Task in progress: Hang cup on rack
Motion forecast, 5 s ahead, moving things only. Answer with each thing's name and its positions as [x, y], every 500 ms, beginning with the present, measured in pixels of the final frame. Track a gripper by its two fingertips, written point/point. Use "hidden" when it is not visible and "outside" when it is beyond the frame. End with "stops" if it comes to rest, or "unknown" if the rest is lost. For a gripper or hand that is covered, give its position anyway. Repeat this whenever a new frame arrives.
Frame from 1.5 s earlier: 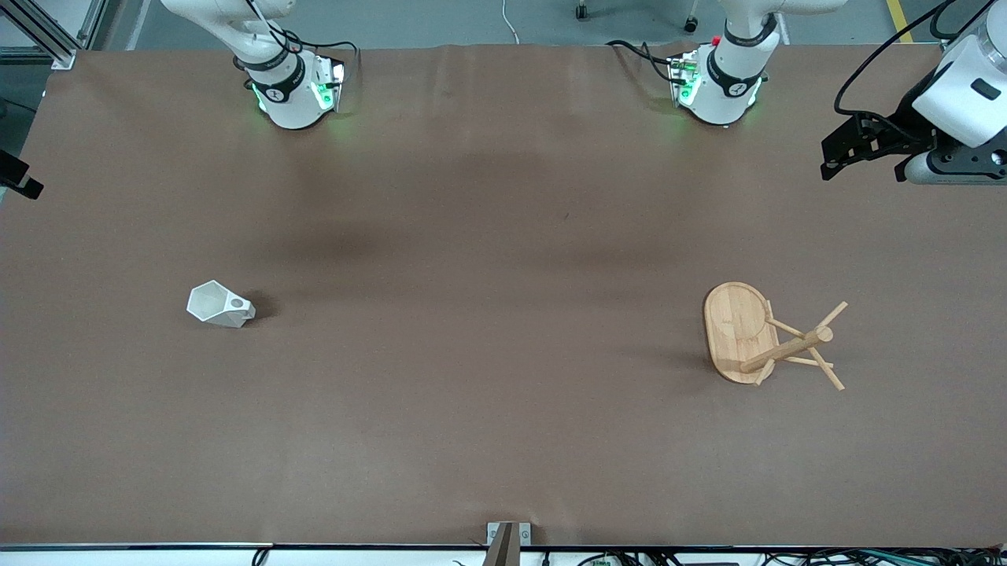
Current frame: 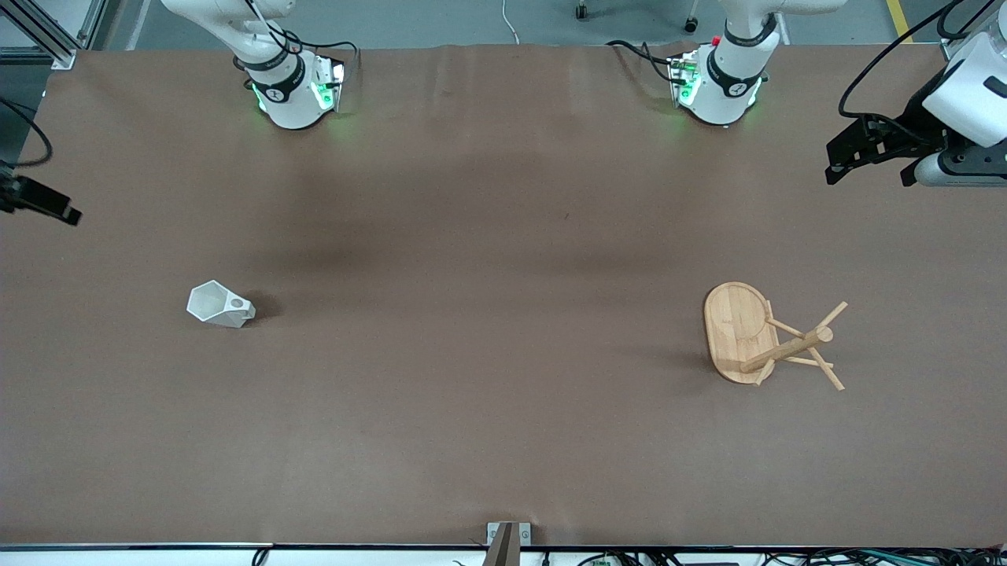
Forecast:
white faceted cup: [219, 305] [218, 306] [217, 306] [215, 305] [210, 303] [205, 301] [208, 297] [312, 282] [377, 240] [393, 224] [409, 207]
robot's left gripper: [830, 180]/[900, 181] [829, 180]/[898, 181] [817, 178]/[887, 181] [821, 175]/[893, 178] [826, 172]/[899, 176] [795, 168]/[868, 176] [674, 122]/[743, 146] [521, 72]/[573, 114] [439, 75]/[470, 127] [415, 100]/[437, 154] [413, 137]/[434, 187]
robot's right gripper: [16, 207]/[75, 218] [121, 281]/[167, 289] [158, 303]/[199, 309] [160, 301]/[198, 305] [186, 303]/[203, 306] [193, 306]/[195, 306] [178, 306]/[180, 305] [302, 291]/[303, 290] [371, 250]/[371, 249] [403, 228]/[403, 228] [405, 214]/[406, 213]

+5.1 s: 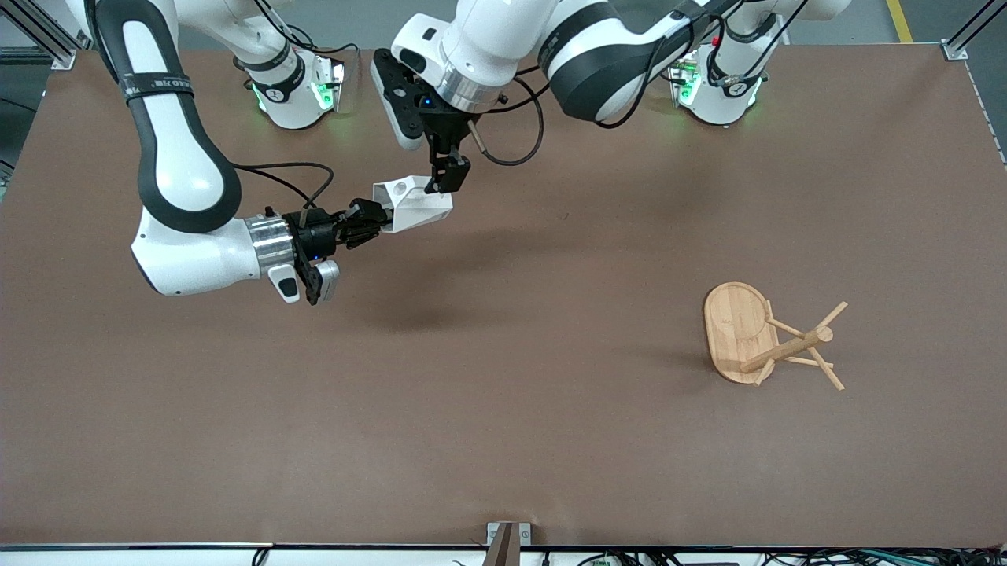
white faceted cup: [412, 204] [408, 201] [404, 198] [401, 197] [402, 198] [404, 204] [430, 228] [491, 263] [561, 290] [634, 318] [687, 320]
robot's left gripper: [409, 140]/[429, 190] [408, 158]/[425, 205] [408, 173]/[424, 218] [406, 176]/[420, 213] [406, 176]/[420, 213] [408, 182]/[422, 219] [428, 203]/[452, 236] [485, 238]/[525, 256] [525, 264]/[570, 263] [607, 293]/[652, 295] [676, 292]/[720, 304]
robot's right gripper: [407, 212]/[407, 211] [407, 204]/[407, 203] [405, 201]/[405, 200] [401, 201]/[402, 200] [400, 199]/[401, 197] [377, 203]/[389, 187] [241, 251]/[269, 238] [68, 273]/[129, 263] outside/[29, 202] outside outside

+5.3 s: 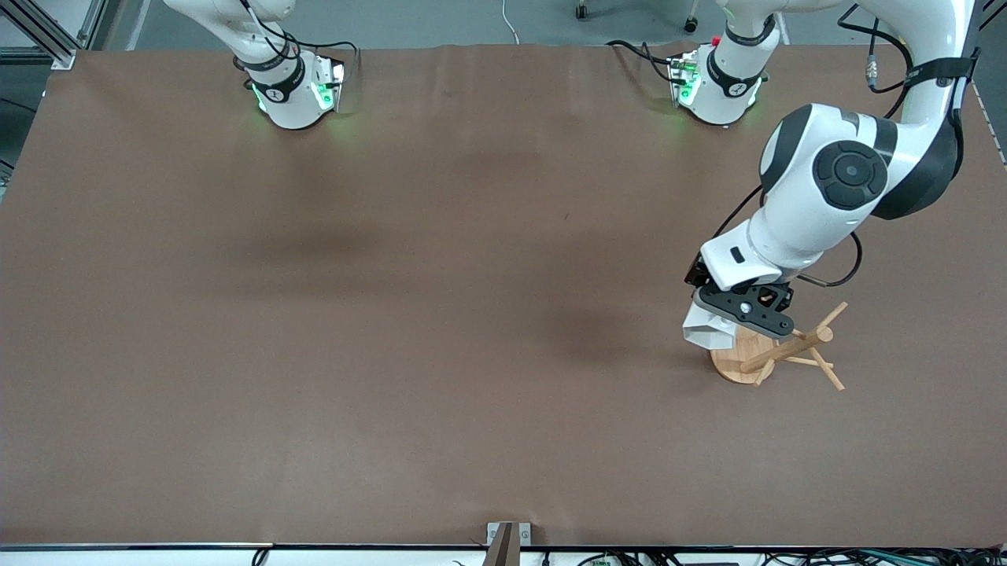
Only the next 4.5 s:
white faceted cup: [711, 324] [713, 323] [721, 319] [730, 320] [740, 323] [751, 331] [759, 338] [771, 357] [771, 347] [771, 344]
robot's left gripper: [697, 295]/[738, 313] [702, 296]/[741, 316] [710, 290]/[750, 309] [723, 289]/[763, 309] [727, 296]/[767, 315] [738, 303]/[779, 321] [744, 309]/[784, 326] [745, 310]/[796, 329] [751, 283]/[811, 293] [791, 207]/[858, 214]
robot's right gripper: outside outside/[13, 199] outside/[25, 196] outside/[28, 197] stops

